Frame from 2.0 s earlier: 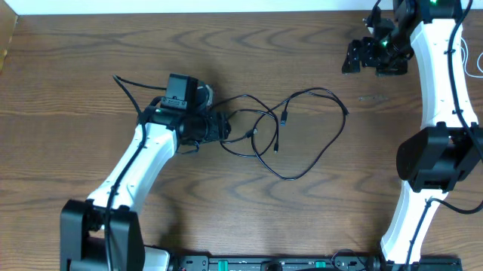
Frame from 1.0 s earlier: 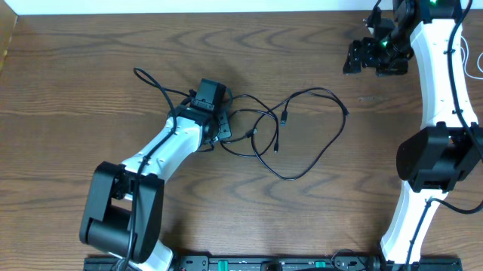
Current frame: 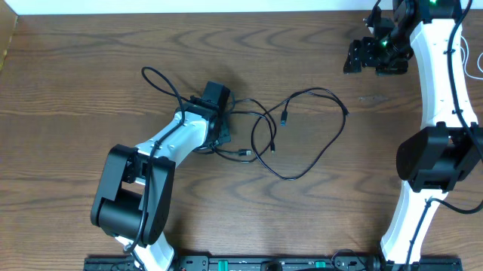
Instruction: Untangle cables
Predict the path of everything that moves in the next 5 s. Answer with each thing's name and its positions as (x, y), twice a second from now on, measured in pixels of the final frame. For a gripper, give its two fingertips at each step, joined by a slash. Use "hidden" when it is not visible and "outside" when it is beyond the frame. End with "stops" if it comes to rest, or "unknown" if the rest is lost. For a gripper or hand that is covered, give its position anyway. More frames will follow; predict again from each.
short black cable: (245, 129) (231, 116) (208, 108) (182, 106) (175, 107) (179, 110) (189, 116) (225, 134) stops
long black cable: (286, 132) (284, 132) (278, 132) (268, 133) (261, 134) (262, 134) (272, 130) (306, 109) stops
robot's left gripper: (212, 141)/(213, 140) (193, 107)/(195, 107) (170, 98)/(171, 97) (117, 95)/(118, 94) (124, 99)/(126, 98) (136, 105)/(137, 105) (140, 107)/(141, 106) (149, 118)/(167, 108) (214, 133)/(233, 132) (218, 126)/(236, 127) (223, 128)/(234, 130)
robot's right gripper: (345, 70)/(374, 72) (326, 75)/(354, 74) (311, 84)/(336, 82) (313, 100)/(334, 96) (317, 122)/(331, 120) (319, 109)/(319, 109) (357, 84)/(357, 84) (407, 36)/(407, 36) (397, 46)/(397, 46) stops

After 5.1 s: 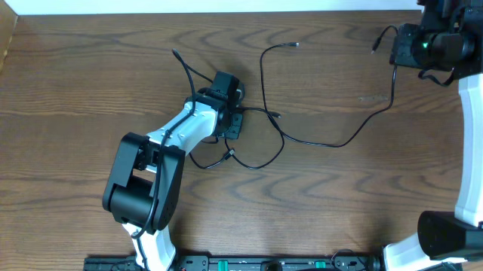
short black cable: (225, 134) (221, 125) (216, 116) (213, 110) (211, 111) (207, 115) (197, 122) (190, 126) (193, 122) (197, 115) (202, 109)
long black cable: (305, 113) (308, 115) (311, 117) (313, 119) (316, 117) (334, 114) (372, 106) (436, 121) (446, 135) (435, 143) (424, 151)
robot's left gripper: (224, 128)/(232, 130) (224, 139)/(225, 139) (212, 101)/(214, 101) (181, 91)/(183, 90) (179, 90)/(180, 90) (169, 95)/(171, 94) (139, 105)/(140, 105) (130, 108)/(131, 107) (137, 105)/(138, 104) (151, 103)/(153, 102) (191, 76)/(192, 76)
robot's right gripper: (397, 49)/(397, 49) (368, 70)/(383, 73) (320, 77)/(343, 72) (276, 118)/(294, 106) (264, 154)/(275, 141) (274, 126)/(274, 126) outside outside outside outside (397, 38)/(429, 48)

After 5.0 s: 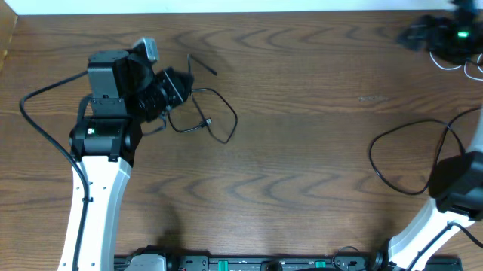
short black cable: (202, 109) (191, 95) (183, 84) (187, 84) (214, 88) (384, 44) (470, 100) (464, 159) (450, 163) stops
robot's left gripper: (191, 76)/(192, 76) (167, 26)/(167, 25) (137, 23)/(137, 22) (140, 24)/(140, 23) (147, 55)/(149, 38) (148, 77)/(158, 59) (148, 77)/(159, 61) (149, 78)/(160, 62) (150, 83)/(163, 68) (142, 114)/(174, 97) (138, 115)/(171, 98)
robot's right gripper: (397, 38)/(429, 48) (277, 72)/(299, 58) (231, 114)/(231, 95) (194, 121)/(192, 112) (232, 93)/(232, 93) outside outside outside (479, 57)/outside (354, 63)/(387, 58) (308, 103)/(348, 102)

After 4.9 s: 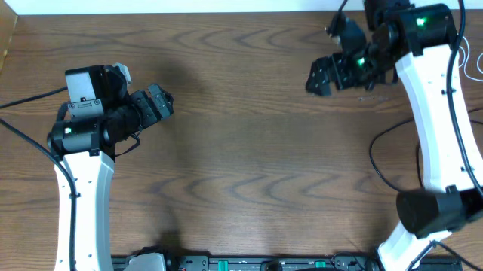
robot's left gripper: (138, 115)/(171, 98) (138, 115)/(171, 98) (138, 115)/(171, 98) (138, 115)/(171, 98) (138, 115)/(171, 98) (138, 115)/(171, 98) (138, 115)/(171, 98) (128, 103)/(170, 102) (141, 145)/(183, 150) (146, 152)/(186, 157) (145, 152)/(186, 157)
robot's right gripper: (308, 89)/(344, 83) (322, 109)/(368, 103) (349, 102)/(396, 96) (353, 140)/(398, 132) (348, 155)/(390, 147) stops

